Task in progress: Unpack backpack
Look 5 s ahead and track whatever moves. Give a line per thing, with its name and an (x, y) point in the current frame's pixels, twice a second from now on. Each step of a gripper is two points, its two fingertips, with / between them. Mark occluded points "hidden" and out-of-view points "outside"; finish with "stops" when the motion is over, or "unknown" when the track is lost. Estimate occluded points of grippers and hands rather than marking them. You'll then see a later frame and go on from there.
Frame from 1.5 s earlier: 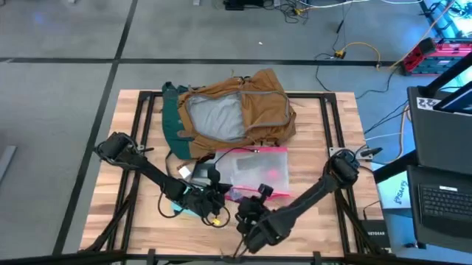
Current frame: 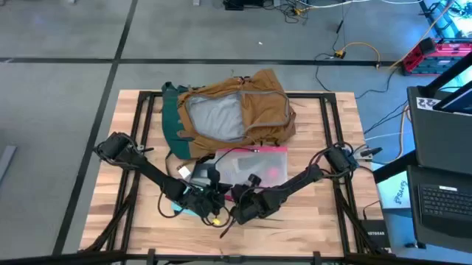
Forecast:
small blue packet: (237, 190) (244, 195) (250, 200) (262, 198) (255, 204) (241, 207) (273, 190) (295, 191) (298, 195) stops
right gripper: (234, 188)/(237, 186) (242, 198)/(245, 197) (250, 208)/(253, 208) (262, 211)/(265, 209) (257, 216)/(260, 215) (244, 217)/(247, 216) (271, 201)/(274, 199) (289, 197)/(292, 197) (288, 198)/(296, 198) (269, 207)/(278, 202) (250, 207)/(258, 199)

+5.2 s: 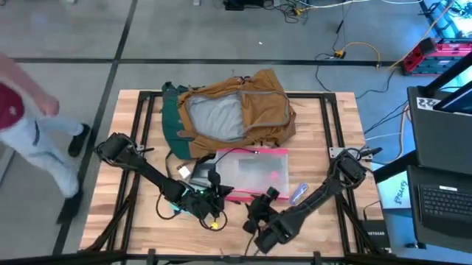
right gripper: (245, 203)/(252, 195) (248, 196)/(258, 187) (253, 193)/(264, 184) (260, 193)/(271, 184) (252, 196)/(261, 188) (243, 199)/(251, 192) (237, 216)/(241, 208) (232, 217)/(234, 209) (229, 210)/(233, 202) (237, 202)/(244, 197) (242, 194)/(252, 189)

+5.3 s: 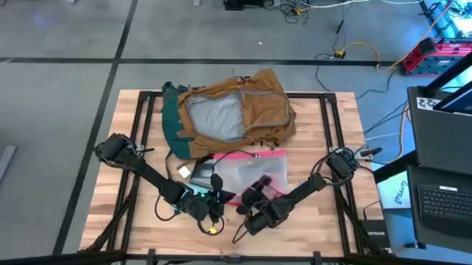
long dark gray packet: (253, 169) (251, 166) (248, 165) (247, 171) (250, 192) (253, 208) (259, 202) (260, 201) (262, 205) (265, 208) (277, 191)
right gripper: (243, 190)/(253, 184) (243, 187)/(252, 181) (241, 180)/(251, 175) (243, 180)/(246, 178) (243, 197)/(246, 196) (244, 208)/(246, 206) (245, 201)/(247, 199) (246, 199)/(248, 198) (249, 203)/(251, 202) (257, 207)/(260, 205) (269, 184)/(271, 183)

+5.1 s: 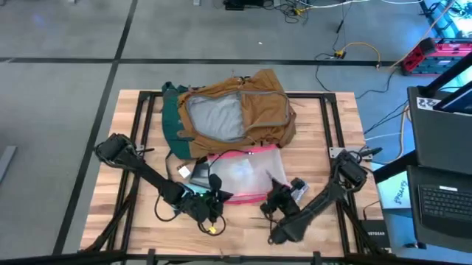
clear pouch with pink zipper: (247, 174) (247, 174) (245, 175) (245, 176) (245, 177) (246, 176) (244, 174) (240, 173) (236, 173) stops
long dark gray packet: (280, 188) (285, 181) (287, 184) (290, 188) stops
left gripper: (234, 194)/(234, 195) (232, 193)/(232, 194) (226, 188)/(226, 189) (224, 186)/(224, 187) (227, 185)/(227, 187) (228, 185)/(228, 186) (229, 188)/(229, 189) (228, 191)/(228, 192) (227, 192)/(227, 194) stops
right gripper: (271, 180)/(274, 179) (280, 170)/(282, 169) (281, 173)/(285, 172) (275, 179)/(281, 175) (253, 197)/(259, 190) (237, 203)/(242, 197) (234, 197)/(240, 191) (232, 190)/(240, 184) (230, 187)/(237, 181) (228, 184)/(236, 180) (228, 183)/(234, 179)

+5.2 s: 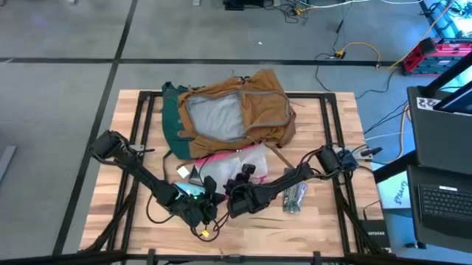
long dark gray packet: (291, 190) (291, 190) (291, 190) (291, 190) (291, 190) (291, 190) (291, 190) (291, 190) (291, 190) (295, 188) (301, 185)
small clear packet with silver item: hidden hidden hidden hidden hidden hidden (240, 188) (252, 195) (266, 204) (275, 205) (281, 200)
right gripper: (228, 183)/(234, 179) (228, 196)/(235, 189) (228, 197)/(236, 189) (226, 194)/(234, 186) (224, 190)/(232, 183) (226, 188)/(232, 184) (237, 194)/(239, 192) (252, 198)/(254, 197) (266, 206)/(268, 205) (275, 209)/(278, 209) (279, 207)/(284, 206)

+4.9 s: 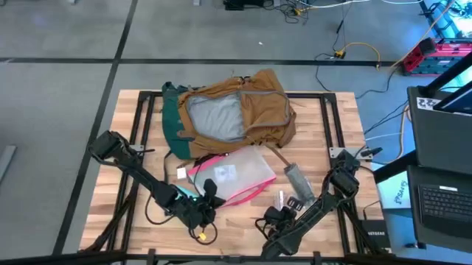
left gripper: (226, 200)/(226, 202) (226, 200)/(226, 202) (227, 200)/(227, 202) (227, 200)/(227, 201) (226, 201)/(226, 203) (225, 204)/(225, 205) (224, 206)/(224, 208) (225, 206)/(225, 208) (226, 205)/(226, 207) (225, 202)/(224, 207) (219, 191)/(217, 199)
right gripper: (280, 208)/(284, 207) (274, 207)/(283, 201) (243, 207)/(250, 199) (229, 192)/(238, 187) (230, 192)/(239, 186) (233, 196)/(242, 190) (235, 201)/(244, 194) (240, 196)/(248, 189) (244, 188)/(251, 181) (249, 183)/(255, 176) (251, 186)/(258, 178)

